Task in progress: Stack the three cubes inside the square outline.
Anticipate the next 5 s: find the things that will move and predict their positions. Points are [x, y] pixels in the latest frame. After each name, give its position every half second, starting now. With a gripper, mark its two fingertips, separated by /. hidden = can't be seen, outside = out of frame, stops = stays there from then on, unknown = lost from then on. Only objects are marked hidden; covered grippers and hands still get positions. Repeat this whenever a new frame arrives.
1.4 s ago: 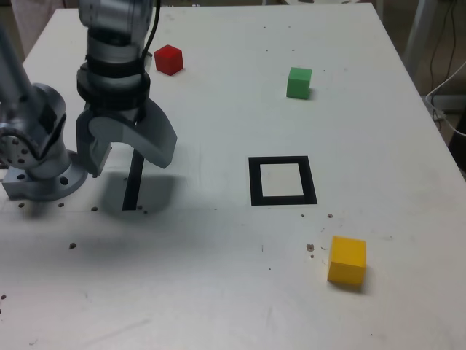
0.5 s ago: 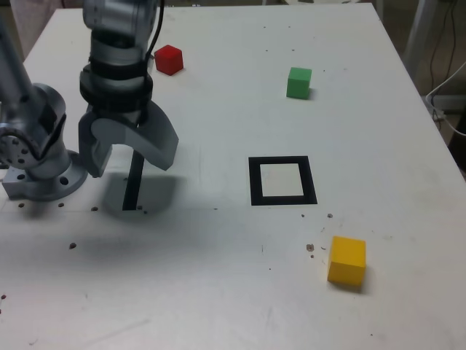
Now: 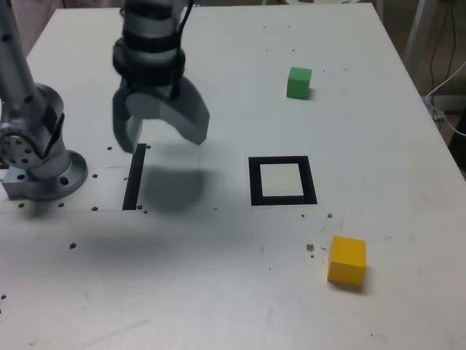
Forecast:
red cube: hidden hidden hidden [169, 60] [169, 60] [168, 60] [166, 61] [163, 62] [159, 64] [173, 63] [202, 96]
gripper: [199, 157]/[135, 144] [203, 113]/[145, 104] [193, 79]/[140, 77] [188, 69]/[141, 70] [193, 65]/[150, 66] [189, 69]/[154, 68] [170, 71]/[156, 70] [171, 72]/[158, 71] [169, 75]/[155, 73] [181, 76]/[165, 74] [208, 112]/[190, 108]

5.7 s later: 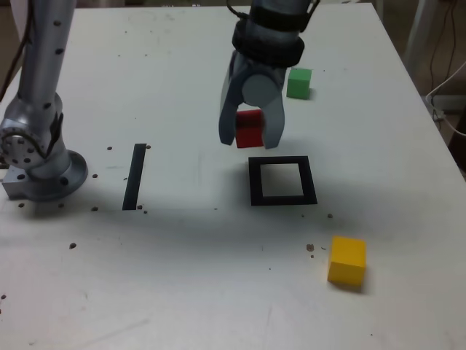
red cube: [249, 129] [264, 148] [273, 159] [279, 169] [282, 169] stops
gripper: [255, 146]/[236, 142] [270, 166]/[250, 161] [278, 177]/[259, 172] [285, 187]/[266, 181] [321, 195]/[265, 178] [317, 175]/[256, 157] [308, 145]/[242, 130] [344, 203]/[268, 184] [371, 268]/[293, 245] [375, 295]/[306, 270] [335, 283]/[312, 274]

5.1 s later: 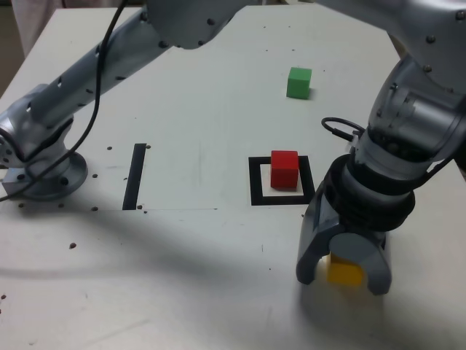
yellow cube: [347, 260] [333, 244] [312, 213] [277, 138] [279, 124] [287, 137] [289, 144] [288, 148] stops
gripper: [336, 281]/[315, 274] [337, 282]/[316, 274] [319, 238]/[298, 231] [281, 151]/[260, 146] [283, 142]/[264, 138] [292, 157]/[274, 153] [294, 162]/[275, 158] [296, 168]/[274, 162] [329, 177]/[267, 160] [323, 141]/[261, 127] [318, 98]/[260, 84]

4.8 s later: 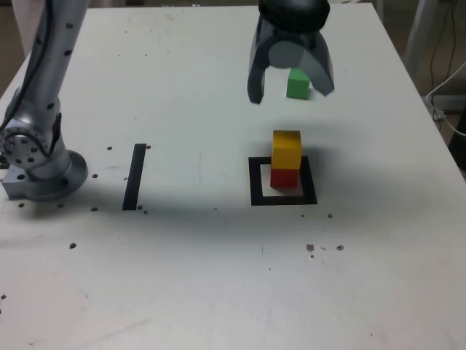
green cube: [299, 83] [299, 83] [299, 83] [299, 83] [299, 83] [299, 83] [297, 83] [299, 70] [295, 74] [287, 100] [283, 115]
gripper: [322, 108]/[261, 95] [314, 88]/[260, 73] [324, 88]/[275, 73] [327, 99]/[281, 85] [312, 104]/[283, 95] [300, 100]/[287, 96] [301, 100]/[287, 96] [305, 85]/[290, 81] [301, 96]/[283, 93] [291, 125]/[272, 121] [288, 141]/[268, 136]

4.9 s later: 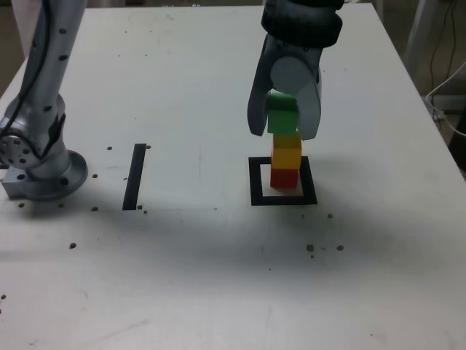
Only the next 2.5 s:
green cube: [282, 113] [285, 125] [286, 128] stops
gripper: [288, 138]/[269, 133] [290, 149]/[270, 143] [331, 163]/[264, 143] [316, 125]/[245, 110] [233, 123]/[163, 109] [180, 150]/[114, 137]

